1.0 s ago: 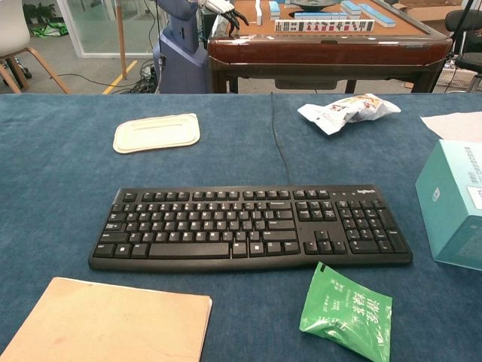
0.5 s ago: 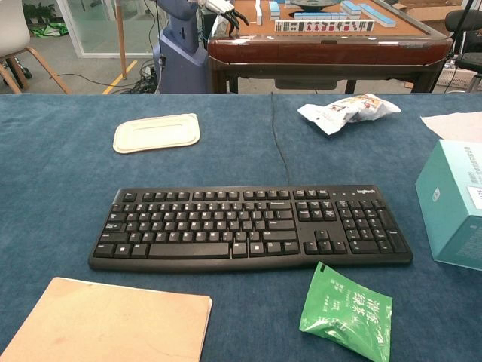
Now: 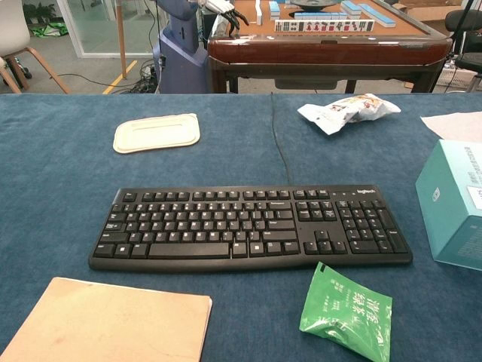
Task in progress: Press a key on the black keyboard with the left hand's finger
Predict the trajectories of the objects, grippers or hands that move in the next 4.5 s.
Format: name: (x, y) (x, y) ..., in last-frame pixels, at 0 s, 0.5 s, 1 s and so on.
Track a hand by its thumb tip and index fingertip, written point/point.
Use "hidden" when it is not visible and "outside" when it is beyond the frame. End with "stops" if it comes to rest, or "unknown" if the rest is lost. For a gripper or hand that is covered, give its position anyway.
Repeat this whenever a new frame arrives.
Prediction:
left robot hand: outside (78, 141)/(145, 157) (110, 162)/(170, 174) (152, 189)/(204, 199) (164, 208)/(210, 218) (167, 215)/(211, 226) (164, 212)/(209, 221) (137, 175)/(184, 171) (49, 122)/(85, 71) outside

